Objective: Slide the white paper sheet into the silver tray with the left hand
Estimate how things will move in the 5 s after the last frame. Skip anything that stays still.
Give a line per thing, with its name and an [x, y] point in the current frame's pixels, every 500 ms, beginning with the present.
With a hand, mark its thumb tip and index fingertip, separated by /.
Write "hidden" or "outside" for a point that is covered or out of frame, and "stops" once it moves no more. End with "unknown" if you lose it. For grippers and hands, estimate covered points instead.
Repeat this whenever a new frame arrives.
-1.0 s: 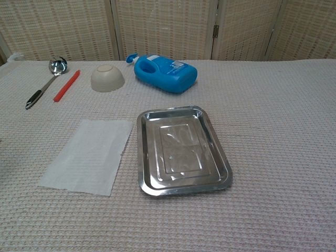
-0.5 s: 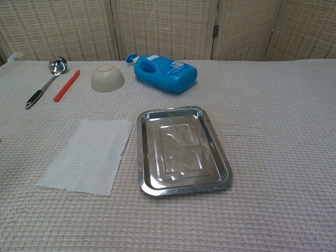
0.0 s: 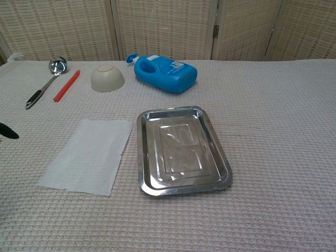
white paper sheet: [91, 156] [91, 156] [91, 156] [91, 156] [91, 156] [95, 144] [102, 124] [131, 131] [159, 151] [170, 157] [177, 156]
left robot hand: [0, 181]/[18, 137] [27, 205]/[38, 180] [45, 192]/[53, 174] [52, 193]/[64, 174] [60, 188]/[69, 173] [64, 170]/[70, 166] [69, 151]/[75, 152] [101, 157]/[106, 157] [136, 176]/[142, 174] [152, 185]/[171, 164] [165, 184]/[192, 154]

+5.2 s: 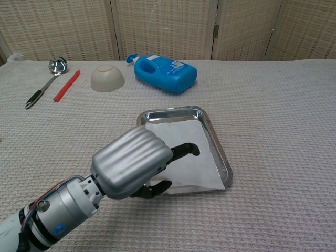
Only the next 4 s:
left robot hand: [171, 183]/[197, 154] [158, 183]/[188, 147] [143, 188]/[178, 144] [127, 181]/[158, 156] [118, 175]/[143, 172] [126, 184]/[150, 181] [134, 185]/[160, 180] [127, 172]/[157, 154] [71, 144]/[104, 90]

